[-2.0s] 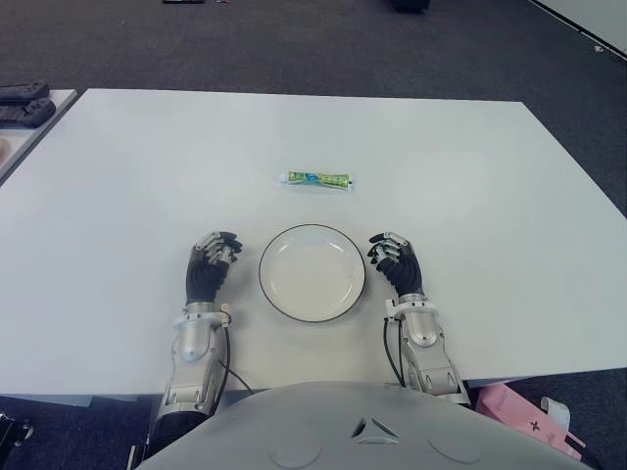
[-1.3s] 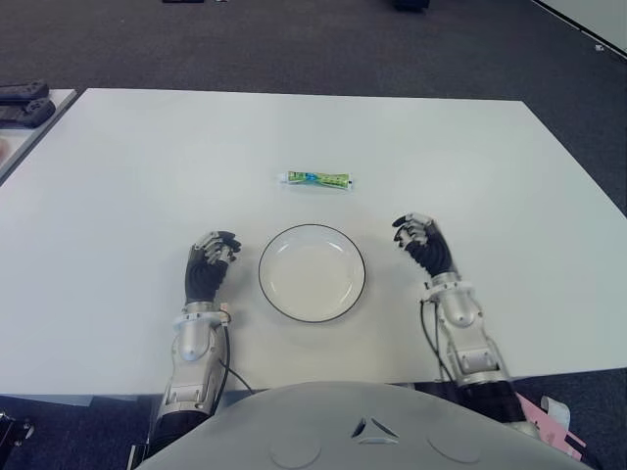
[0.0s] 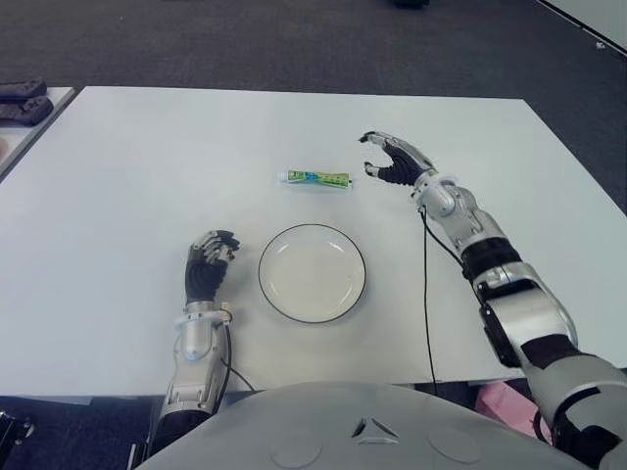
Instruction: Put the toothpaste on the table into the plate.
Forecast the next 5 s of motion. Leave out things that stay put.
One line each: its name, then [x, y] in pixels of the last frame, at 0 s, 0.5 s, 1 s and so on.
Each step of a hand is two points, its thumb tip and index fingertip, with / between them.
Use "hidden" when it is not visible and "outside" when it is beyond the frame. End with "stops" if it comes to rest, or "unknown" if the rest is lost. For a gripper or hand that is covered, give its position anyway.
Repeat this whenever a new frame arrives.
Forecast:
green toothpaste tube: [317, 180] [317, 180] [317, 180] [317, 180] [319, 179] [320, 178] [321, 178] [322, 177] [328, 180] [332, 183] [336, 187]
left robot hand: [232, 258]/[233, 247] [232, 258]/[233, 247] [231, 259]/[232, 249] [231, 261]/[231, 251] [228, 265]/[227, 255] stops
right robot hand: [366, 164]/[360, 140] [346, 164]/[339, 139] [336, 188]/[327, 163] [329, 197]/[325, 172] [327, 202]/[325, 176] [328, 203]/[326, 178] [328, 203]/[327, 179] [329, 203]/[327, 180] [343, 208]/[335, 183] [354, 213]/[342, 186] [363, 217]/[348, 189]

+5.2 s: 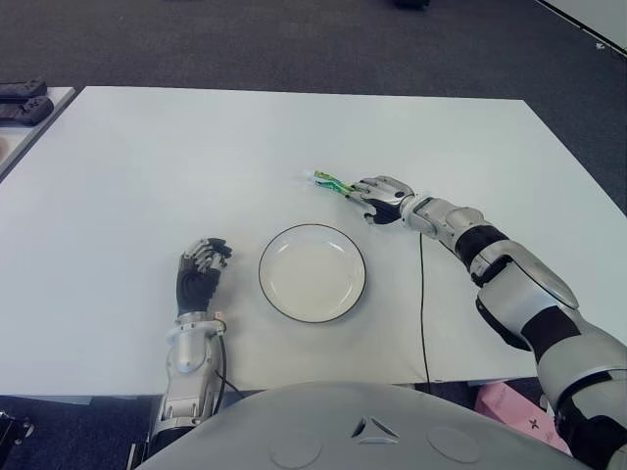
left robot hand: [224, 264]/[223, 254] [225, 264]/[224, 253] [225, 263]/[224, 253] [226, 263]/[225, 252] [227, 262]/[225, 251] [227, 262]/[225, 251] [226, 263]/[225, 252] [226, 266]/[224, 255] [220, 269]/[216, 258] [217, 271]/[211, 259] [216, 272]/[210, 260]
right robot hand: [367, 218]/[351, 190] [361, 200]/[345, 172] [354, 176]/[338, 149] [340, 169]/[327, 140] [328, 175]/[317, 147] [321, 192]/[316, 164] [321, 200]/[323, 174] [325, 199]/[331, 176] [329, 200]/[337, 175] [332, 203]/[338, 178] [337, 203]/[340, 183]

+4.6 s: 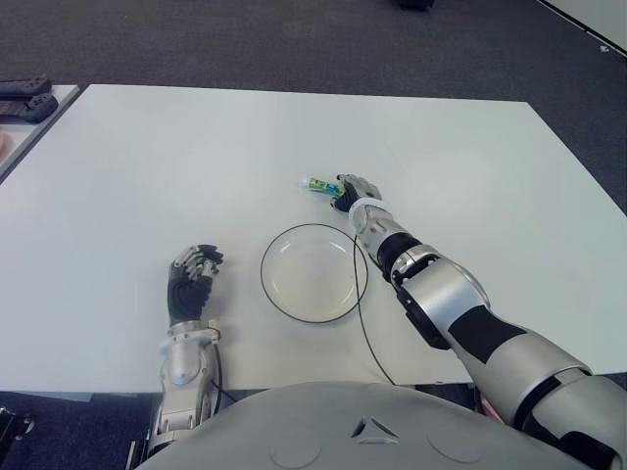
green toothpaste tube: [336, 191] [337, 191] [344, 190] [351, 188] [359, 179] [356, 164] [343, 135] [328, 150] [318, 196] [311, 252] [306, 276]
left robot hand: [217, 271]/[211, 259] [216, 272]/[210, 260] [213, 271]/[205, 260] [210, 270]/[201, 260] [207, 269]/[197, 259] [207, 269]/[196, 259] [207, 267]/[197, 257] [210, 263]/[199, 253] stops
right robot hand: [333, 204]/[338, 178] [338, 203]/[341, 184] [346, 200]/[348, 182] [355, 196]/[354, 181] [364, 186]/[361, 171] [363, 171]/[358, 156] [351, 142]/[345, 127] [336, 155]/[327, 141] [326, 198]/[314, 186] [318, 251]/[304, 242] [315, 273]/[300, 265]

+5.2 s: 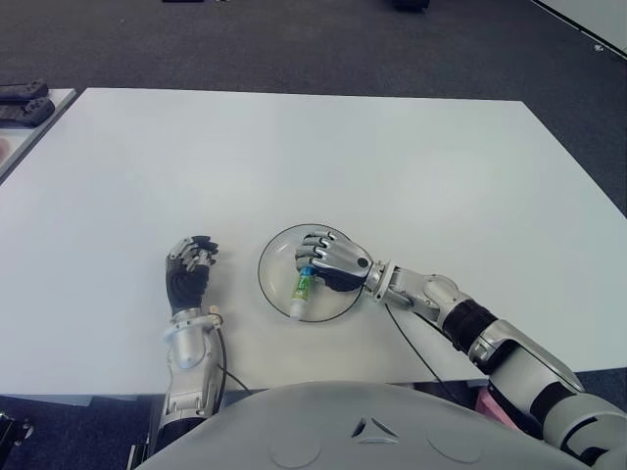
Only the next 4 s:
left robot hand: [214, 261]/[202, 251] [215, 261]/[203, 251] [215, 261]/[204, 251] [217, 261]/[206, 250] [218, 259]/[208, 250] [219, 259]/[209, 250] [219, 259]/[210, 249] stops
right robot hand: [315, 273]/[299, 265] [307, 282]/[291, 262] [308, 301]/[285, 258] [308, 295]/[290, 249] [319, 273]/[314, 218] [343, 242]/[363, 186] [371, 230]/[388, 201] [392, 224]/[395, 206] [394, 224]/[390, 210]

